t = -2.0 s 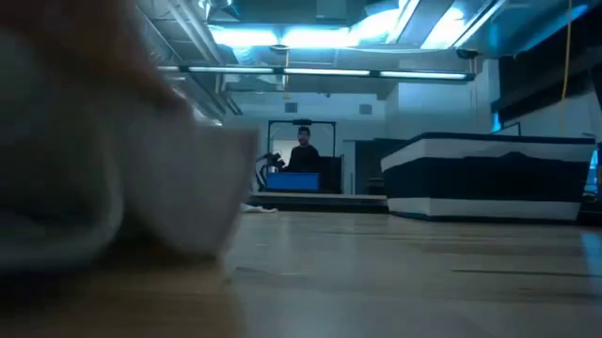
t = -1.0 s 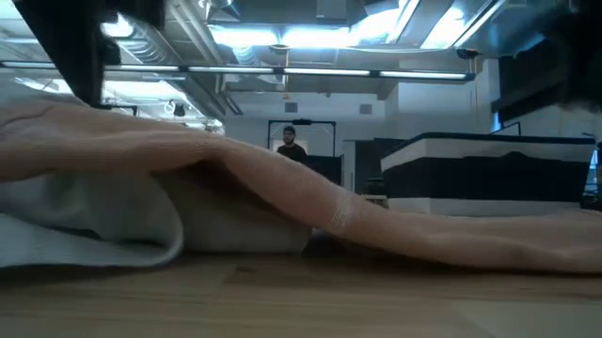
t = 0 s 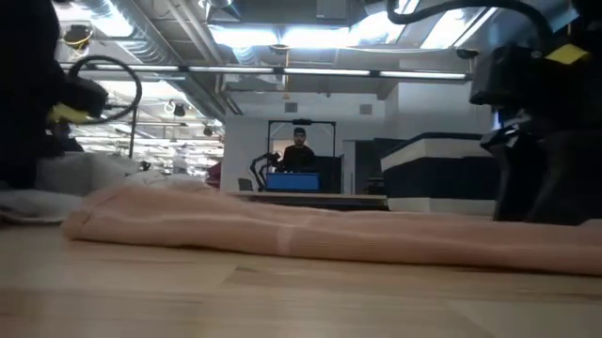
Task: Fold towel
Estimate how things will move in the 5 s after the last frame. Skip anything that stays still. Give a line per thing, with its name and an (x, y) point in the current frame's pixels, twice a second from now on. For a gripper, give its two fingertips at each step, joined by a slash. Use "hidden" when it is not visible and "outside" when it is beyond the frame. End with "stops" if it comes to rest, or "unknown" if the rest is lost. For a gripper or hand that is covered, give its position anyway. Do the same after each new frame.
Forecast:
pink towel: (343, 233) (348, 233) (339, 233) (320, 236) (305, 240) stops
robot's left gripper: (21, 179)/(26, 191) (76, 142)/(75, 153) (283, 56)/(288, 42) (193, 217)/(195, 225) (174, 166)/(173, 162) (103, 243)/(90, 252) (168, 108)/(160, 91) (338, 135)/(341, 128) (334, 194)/(336, 195) stops
robot's right gripper: (545, 234)/(511, 224) (558, 235)/(520, 221) (538, 223)/(504, 213) (531, 218)/(496, 207) (579, 125)/(531, 138) outside/(592, 214) outside/(591, 220) outside outside outside outside

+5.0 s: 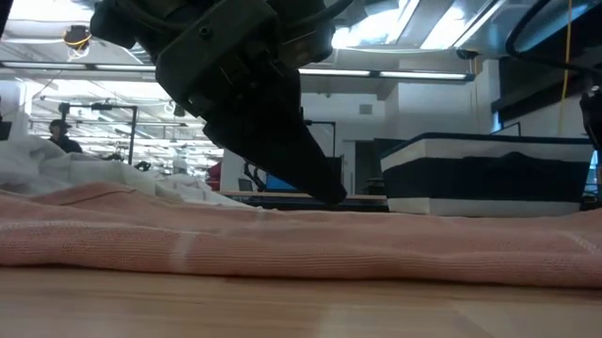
pink towel: (301, 241) (296, 241) (310, 237) (336, 217) (355, 192) (360, 190) (359, 190) (341, 191) (321, 189) (280, 205) (246, 220)
robot's left gripper: (334, 194)/(336, 193) (335, 192)/(338, 192) (357, 223)/(364, 226) (361, 241)/(369, 246) (323, 187)/(324, 186) (382, 211)/(393, 210) (287, 180)/(287, 180) (350, 213)/(357, 217) (213, 154)/(209, 155) (193, 223)/(189, 231) (164, 209)/(153, 214)
robot's right gripper: outside outside outside (520, 62)/(520, 66) (461, 47)/(461, 52) (453, 28)/(453, 34) (437, 19)/(437, 25) (379, 14)/(379, 21) outside (252, 53)/(254, 60) (237, 66)/(243, 81)

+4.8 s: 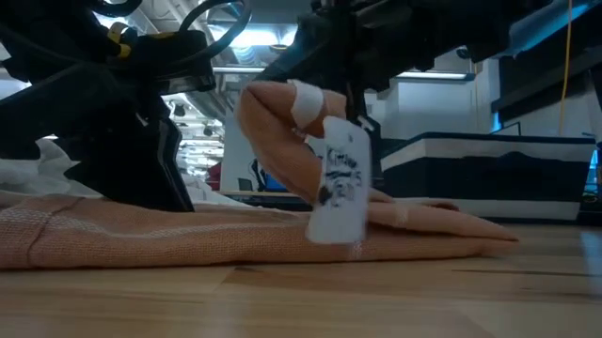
pink towel: (259, 216) (226, 225) (222, 228) (218, 230) (214, 232) (217, 231) (219, 232) (317, 235) (421, 236) (418, 236) (377, 226)
robot's left gripper: (192, 224)/(187, 232) (154, 111)/(142, 97) (203, 46)/(200, 28) (181, 211)/(179, 218) (151, 174)/(144, 175) (95, 230)/(83, 230) (141, 188)/(133, 176) (148, 193)/(148, 187) (149, 181)/(146, 172) (237, 184)/(240, 178) (207, 202)/(208, 200)
robot's right gripper: (239, 71)/(242, 77) (226, 47)/(245, 91) (272, 38)/(283, 82) (284, 212)/(283, 207) (284, 242)/(284, 231) (281, 238)/(282, 229) (342, 96)/(327, 126) (399, 225)/(376, 217) (439, 124)/(426, 124) (428, 206)/(416, 201) (402, 232)/(372, 203)

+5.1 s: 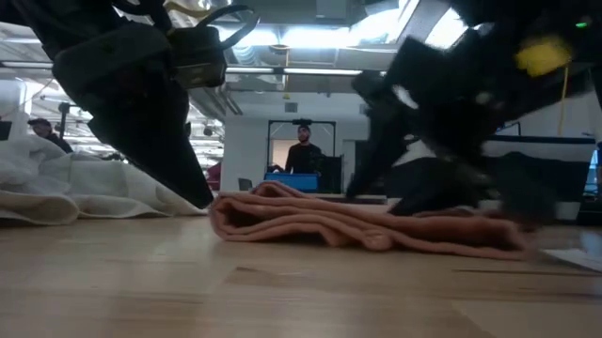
pink towel: (365, 223) (357, 220) (352, 216) (347, 211) stops
cream plaid towel: (61, 184) (61, 184) (61, 184) (61, 184) (61, 184) (61, 184) (61, 184) (61, 184) (62, 184) (95, 175) (173, 153)
robot's left gripper: (207, 201)/(208, 200) (189, 188)/(187, 184) (191, 166)/(189, 160) (188, 166)/(186, 160) (190, 166)/(188, 160) (181, 157)/(181, 150) (149, 140)/(155, 138) (162, 169)/(172, 171) (138, 193)/(138, 203) (174, 145)/(174, 145) outside
robot's right gripper: (373, 212)/(346, 182) (362, 132)/(363, 139) (352, 208)/(352, 203) (342, 202)/(344, 195) (342, 166)/(346, 163) (422, 74)/(403, 85) outside/(522, 44) (549, 23)/(494, 59) (588, 17)/(515, 64) (586, 17)/(514, 64) (574, 18)/(507, 64)

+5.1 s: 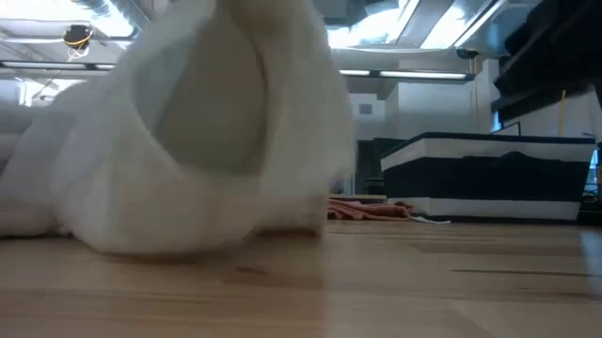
cream plaid towel: (188, 148) (235, 192) (240, 192) (238, 191) (227, 185) (235, 189) (234, 185) (276, 183) (296, 193) stops
robot's left gripper: outside (288, 95)/(288, 95) (310, 85)/(311, 84) (311, 83)/(312, 82) (308, 81)/(308, 80) (308, 81)/(309, 80) (309, 79)/(309, 78) (315, 62)/(315, 60) (279, 65)/(282, 47) (293, 54)/(299, 39) (275, 131)/(286, 118)
robot's right gripper: outside/(504, 48) (467, 2)/(436, 54) (312, 39)/(328, 49) (311, 123)/(322, 96) (364, 27)/(379, 3) (330, 95)/(329, 78) (320, 66)/(325, 58) (470, 2)/(470, 2) (563, 130)/(563, 130) (553, 112)/(552, 112) (549, 108)/(549, 108)

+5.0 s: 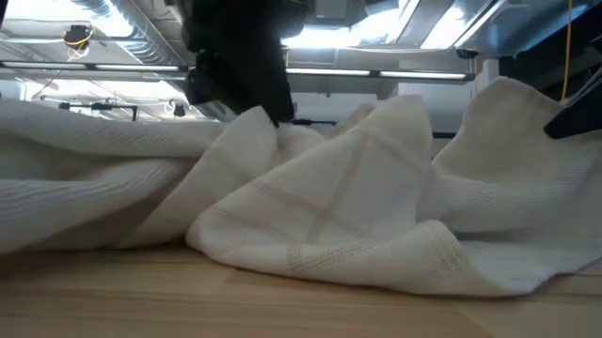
cream plaid towel: (296, 195) (298, 192) (319, 172) (378, 195) (390, 212) (390, 214) (390, 214) (390, 201) (344, 148) (315, 100) (325, 82)
robot's left gripper: (276, 130)/(286, 117) (277, 134)/(279, 131) outside outside outside (263, 146)/(213, 133) (251, 303)/outside (233, 287)/(231, 288) outside outside outside
robot's right gripper: (549, 108)/(549, 108) (549, 108)/(549, 108) (533, 16)/(532, 17) outside outside outside outside outside outside outside outside

